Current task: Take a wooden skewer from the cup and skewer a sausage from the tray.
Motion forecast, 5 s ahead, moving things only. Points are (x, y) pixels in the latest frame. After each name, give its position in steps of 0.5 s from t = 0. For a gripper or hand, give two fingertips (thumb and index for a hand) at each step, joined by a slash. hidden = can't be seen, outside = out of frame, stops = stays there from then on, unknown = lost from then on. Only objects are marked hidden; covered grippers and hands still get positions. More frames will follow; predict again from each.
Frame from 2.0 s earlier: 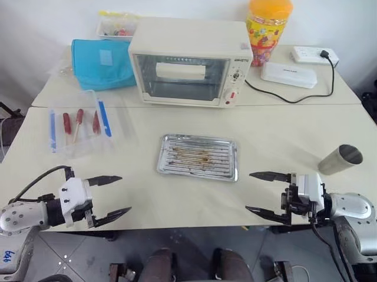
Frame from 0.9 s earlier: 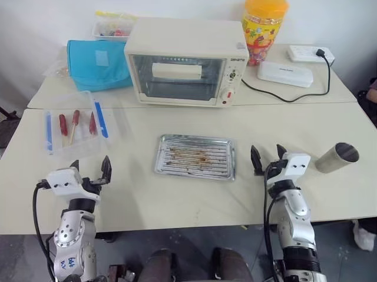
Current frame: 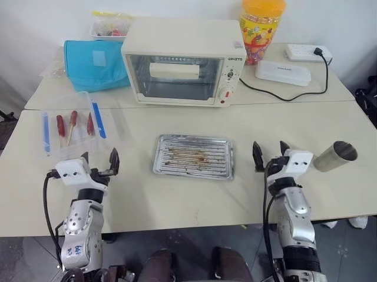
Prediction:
red sausage: (61, 126) (60, 126) (75, 120) hidden (68, 122) (71, 122) hidden (121, 8) hidden hidden hidden
red sausage: (74, 118) (73, 119) (87, 114) hidden hidden hidden hidden (127, 11) hidden hidden hidden
red sausage: (90, 125) (90, 125) (103, 120) hidden (96, 126) hidden hidden (132, 14) hidden hidden hidden
wooden skewer: (61, 137) (61, 138) (75, 132) (69, 134) hidden hidden hidden (150, 34) hidden hidden hidden
wooden skewer: (71, 133) (70, 133) (84, 128) (79, 130) hidden hidden hidden (153, 34) hidden hidden hidden
wooden skewer: (91, 136) (90, 136) (103, 132) (98, 133) hidden hidden hidden (156, 34) hidden hidden hidden
metal baking tray: (194, 157) (194, 157) (203, 158) (199, 158) stops
cream toaster oven: (184, 62) (184, 62) (200, 63) (195, 63) stops
steel cup: (335, 157) (335, 157) (347, 165) (342, 162) stops
candy jar with orange lid: (260, 30) (260, 30) (277, 32) hidden hidden hidden hidden (269, 32) stops
white plastic case: (283, 73) (283, 73) hidden (290, 77) (290, 77) (290, 77) (290, 77) hidden (290, 77) stops
left gripper: (88, 152)/(114, 147) (98, 153)/(125, 150) (99, 155)/(125, 153) (100, 155)/(128, 154) (101, 156)/(128, 155) (98, 156)/(126, 156) (98, 155)/(126, 157) (102, 157)/(130, 161) (107, 157)/(134, 165) (120, 169)/(140, 186) (116, 160)/(138, 175)
right gripper: (255, 141)/(280, 140) (252, 139)/(277, 137) (247, 145)/(272, 143) (245, 150)/(270, 146) (247, 154)/(273, 148) (249, 159)/(274, 151) (248, 161)/(273, 152) (245, 169)/(268, 157) (246, 174)/(269, 159) (233, 191)/(248, 168) (240, 179)/(257, 157)
hand on the left: outside outside (262, 109)/(257, 97) (108, 125)/(101, 116) (64, 137)/(54, 135) (62, 138)/(50, 139) (76, 112)/(68, 110) (162, 50)/(158, 47) outside outside outside

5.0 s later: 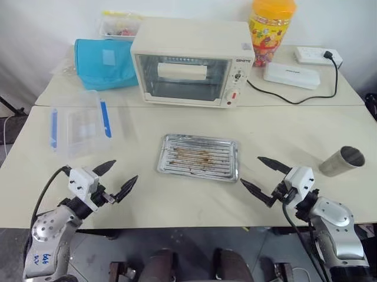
white paper tissue: hidden hidden hidden hidden hidden hidden (374, 92) (369, 70) (356, 21) (287, 89) (209, 146)
left gripper: (116, 160)/(138, 175) (115, 155)/(138, 168) (104, 153)/(128, 163) (108, 155)/(133, 165) (107, 157)/(132, 167) (104, 164)/(130, 172) (103, 165)/(130, 172) (101, 160)/(129, 166) (101, 157)/(128, 164) (104, 160)/(131, 166) (107, 162)/(133, 169)
right gripper: (240, 179)/(257, 157) (245, 183)/(260, 161) (236, 189)/(250, 167) (233, 187)/(248, 166) (235, 187)/(251, 168) (239, 187)/(257, 169) (239, 184)/(258, 168) (237, 180)/(258, 164) (238, 179)/(260, 164) (241, 182)/(262, 167) (244, 187)/(266, 170)
hand on the right: outside outside outside outside outside outside outside outside (330, 18)/(338, 33) (266, 86)/(271, 88) (200, 136)/(199, 126)

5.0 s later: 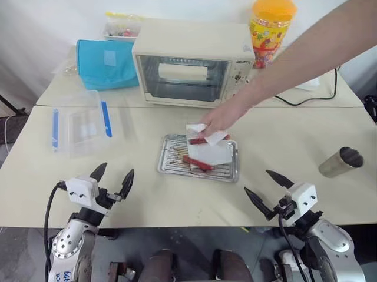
red sausage: (203, 141) (209, 166) stops
red sausage: (216, 139) hidden (212, 154) (211, 156) (212, 161) (213, 164) (213, 164) (213, 164) (213, 163) (213, 159) (213, 156)
wooden skewer: hidden hidden hidden hidden hidden (370, 114) (354, 140) (345, 155) (343, 156) stops
wooden skewer: hidden hidden hidden hidden hidden (370, 113) (356, 129) (353, 133) (353, 139) (349, 146) (346, 154)
wooden skewer: hidden hidden hidden hidden hidden hidden (373, 153) (365, 162) (361, 163) (359, 162) (356, 162)
white paper tissue: (209, 146) (201, 159) (201, 157) (200, 137) (279, 128) (326, 123) stops
right gripper: (244, 187)/(266, 170) (243, 184)/(265, 168) (243, 183)/(265, 167) (240, 184)/(262, 167) (237, 185)/(255, 165) (230, 184)/(246, 162) (220, 169)/(235, 145) (220, 164)/(234, 142) (221, 163)/(234, 141) (223, 163)/(236, 140) (224, 163)/(237, 139)
hand on the left: outside outside outside outside outside outside (364, 146)/(372, 157) (360, 156)/(363, 166) (360, 171)/(361, 180) (355, 193)/(357, 202) (350, 214)/(352, 224)
hand on the right: (200, 136)/(199, 126) (221, 165)/(193, 147) (206, 150)/(199, 144) (209, 119)/(209, 110) (293, 114)/(285, 109) (357, 123)/(345, 120) (355, 138)/(346, 140) (354, 139)/(339, 138) (323, 142)/(306, 141) (267, 152)/(249, 152) (211, 163)/(193, 163)

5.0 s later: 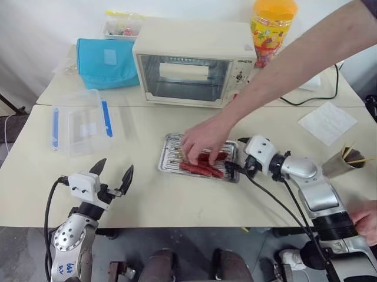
red sausage: (196, 170) (182, 160) (175, 157) (181, 157) stops
red sausage: (208, 168) (193, 157) (182, 159) (191, 157) stops
white paper tissue: (326, 123) (326, 123) (335, 120) (342, 116) (342, 117) (342, 117) (342, 117) (333, 105) (282, 41) (266, 35) (274, 40)
cream toaster oven: (193, 63) (193, 63) (193, 63) (193, 63) (193, 63) (193, 63) (193, 63) (193, 63) (193, 63) (197, 65) (204, 68)
left gripper: (106, 158)/(133, 164) (107, 161)/(133, 167) (107, 159)/(133, 166) (106, 160)/(132, 167) (106, 160)/(132, 167) (104, 165)/(129, 174) (100, 174)/(125, 185) (99, 185)/(122, 197) (107, 191)/(128, 206) (106, 193)/(127, 208) (107, 189)/(128, 205)
right gripper: (224, 163)/(237, 139) (242, 176)/(256, 154) (244, 188)/(258, 166) (243, 188)/(257, 166) (242, 188)/(255, 166) (241, 193)/(254, 170) (240, 202)/(252, 178) (240, 205)/(253, 181) (238, 202)/(252, 178) (237, 200)/(250, 176) (237, 199)/(250, 175)
hand on the left: (350, 214)/(352, 224) (355, 203)/(359, 214) (359, 204)/(362, 216) (356, 203)/(359, 214) (355, 203)/(358, 214) (351, 206)/(356, 217) (343, 211)/(351, 221) (329, 192)/(335, 201) (271, 72)/(256, 86) (258, 43)/(235, 65) (265, 48)/(240, 69)
hand on the right: (211, 163)/(193, 163) (196, 149)/(185, 148) (179, 148)/(169, 147) (197, 153)/(188, 148) (217, 158)/(209, 153) (255, 149)/(246, 143) (317, 131)/(302, 125) (335, 111)/(324, 105) (262, 38)/(255, 28) (246, 28)/(244, 22) (257, 33)/(255, 28)

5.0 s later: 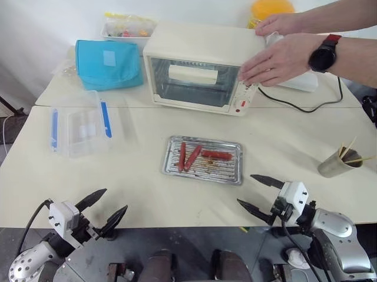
wooden skewer: (340, 155) (340, 155) (317, 146) (294, 138) (290, 136) stops
wooden skewer: (345, 150) (345, 150) (321, 143) (299, 136) (295, 135) stops
wooden skewer: (354, 160) (354, 160) (331, 150) (308, 143) (304, 141) stops
white paper tissue: (274, 40) (366, 83) hidden (371, 68) hidden hidden hidden hidden hidden hidden hidden
steel cup: (340, 161) (340, 161) (318, 153) (297, 145) (293, 143) stops
candy jar with orange lid: (269, 32) (269, 32) (269, 32) (269, 32) (268, 32) (282, 39) (314, 52) (320, 55) (320, 55) (319, 55) (317, 54)
white plastic case: (290, 77) (290, 77) (290, 77) (290, 77) (290, 77) hidden hidden (257, 66) stops
left gripper: (107, 189)/(128, 205) (108, 189)/(128, 206) (108, 180)/(128, 198) (112, 181)/(132, 199) (117, 173)/(137, 190) (120, 170)/(140, 186) (121, 169)/(141, 186) (120, 171)/(140, 188) (115, 176)/(135, 195) (112, 175)/(131, 196) (118, 170)/(138, 191)
right gripper: (237, 199)/(250, 175) (238, 200)/(250, 176) (237, 197)/(250, 173) (237, 197)/(249, 172) (239, 195)/(252, 171) (239, 192)/(253, 170) (237, 190)/(253, 167) (240, 195)/(253, 172) (244, 200)/(257, 176) (244, 205)/(256, 180) (240, 207)/(251, 182)
hand on the left: (265, 48)/(240, 69) (365, 172)/(344, 183) (321, 152)/(305, 159) (306, 151)/(292, 169) (296, 83)/(285, 97) (283, 62)/(270, 70) (265, 56)/(259, 63) (267, 59)/(261, 68) outside outside outside
hand on the right: (257, 33)/(255, 28) (362, 70)/(349, 79) outside (365, 62)/(361, 58) (308, 34)/(281, 17) (296, 24)/(275, 8) (314, 24)/(316, 13) (368, 40)/(322, 13) outside outside outside

